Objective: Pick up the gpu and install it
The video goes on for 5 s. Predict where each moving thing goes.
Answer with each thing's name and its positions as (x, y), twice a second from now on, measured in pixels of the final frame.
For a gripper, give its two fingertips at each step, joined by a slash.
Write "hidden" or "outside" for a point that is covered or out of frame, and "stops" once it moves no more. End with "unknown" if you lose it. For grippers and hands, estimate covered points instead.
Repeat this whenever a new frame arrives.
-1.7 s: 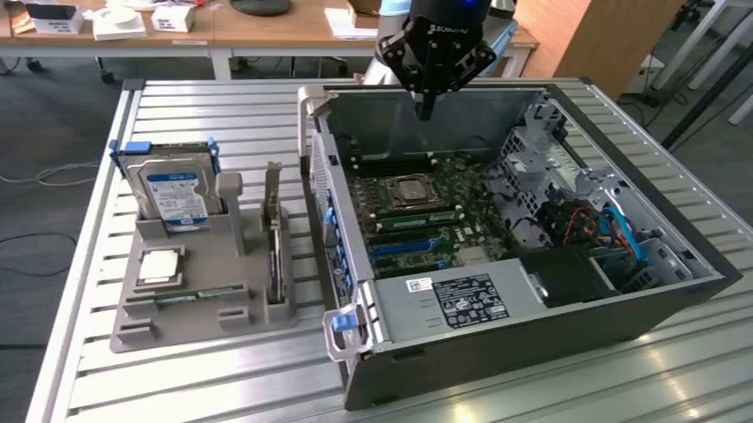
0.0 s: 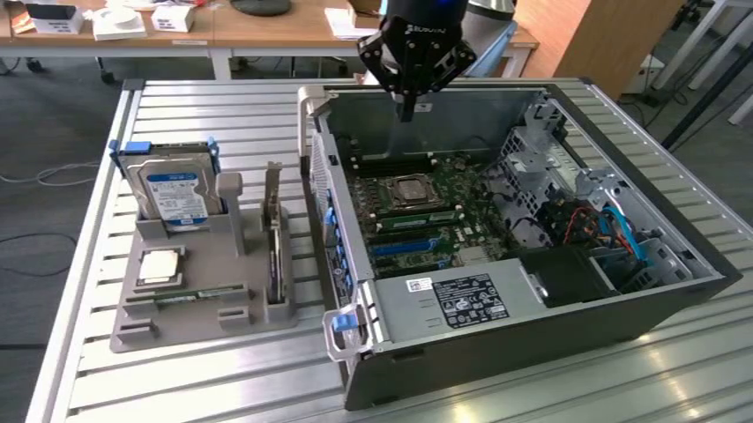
gripper: (403, 117)/(402, 117) (392, 117)/(392, 117) (382, 118)/(381, 118) (371, 119)/(370, 119) (359, 120)/(359, 120) (347, 121)/(346, 121) (334, 122)/(333, 122) (321, 123)/(321, 123) (309, 124)/(308, 124) (297, 125)/(296, 125) (286, 127)/(285, 127)

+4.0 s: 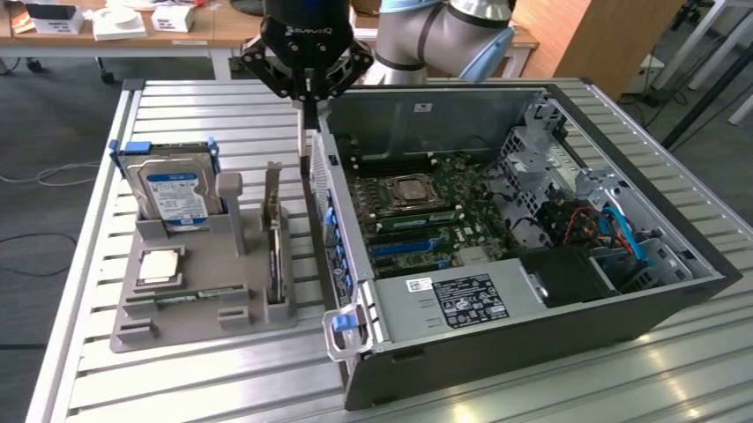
gripper: (309, 124)/(308, 124) (297, 125)/(296, 125) (286, 127)/(285, 127) (278, 128)/(277, 128) (277, 128)/(277, 128) (276, 128)/(276, 128) (274, 131)/(274, 131) (274, 135)/(273, 135) (275, 142)/(274, 142) (275, 149)/(274, 149) (275, 155)/(274, 155)

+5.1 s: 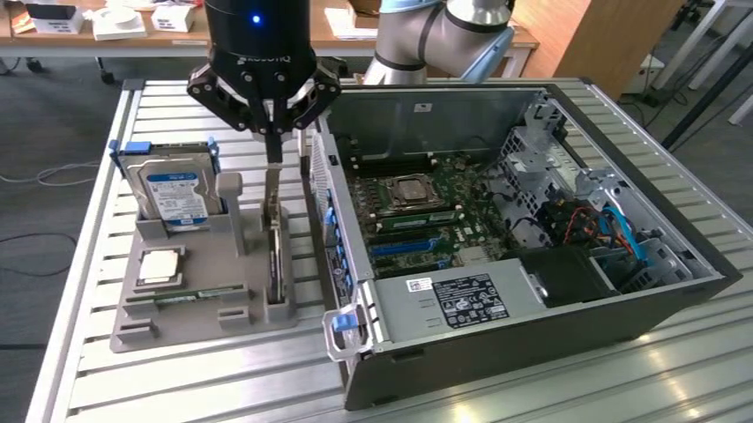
gripper: (275, 156)/(274, 156) (275, 158)/(274, 158) (275, 158)/(274, 158) (275, 158)/(274, 158) (281, 158)/(268, 159) (290, 157)/(259, 158) (293, 157)/(255, 159) (294, 164)/(256, 165) (293, 170)/(256, 172) (293, 176)/(257, 178) (293, 182)/(257, 184)

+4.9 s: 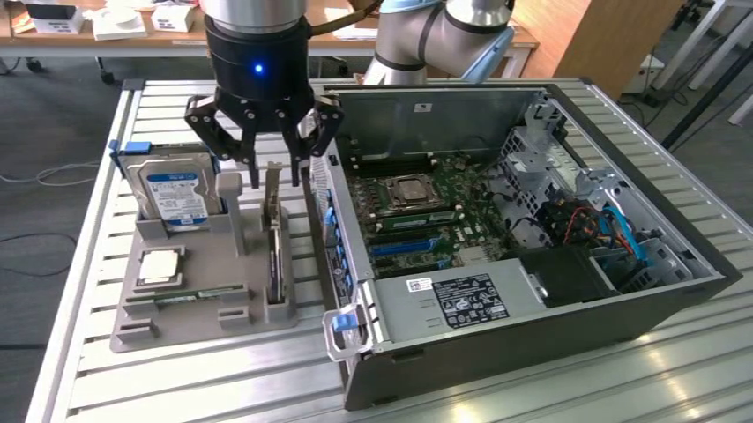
gripper: (293, 181)/(257, 183) (293, 187)/(257, 189) (293, 190)/(257, 192) (293, 192)/(258, 194) (293, 198)/(258, 199) (293, 203)/(259, 205) (293, 207)/(259, 209) (293, 211)/(259, 213) (293, 215)/(260, 217) stops

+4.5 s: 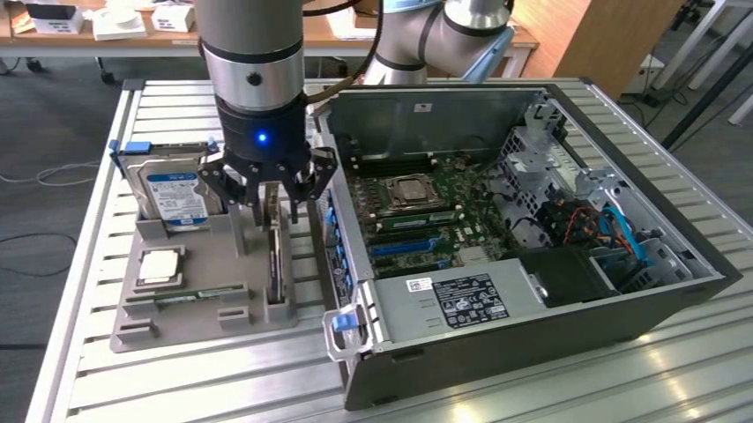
gripper: (293, 218)/(260, 220) (293, 221)/(260, 223) (293, 225)/(261, 227) (293, 227)/(261, 229) (292, 227)/(261, 229) (291, 229)/(259, 231) (291, 229)/(259, 232) (291, 233)/(259, 235) (291, 233)/(259, 236) (291, 237)/(259, 239) (291, 241)/(260, 244)

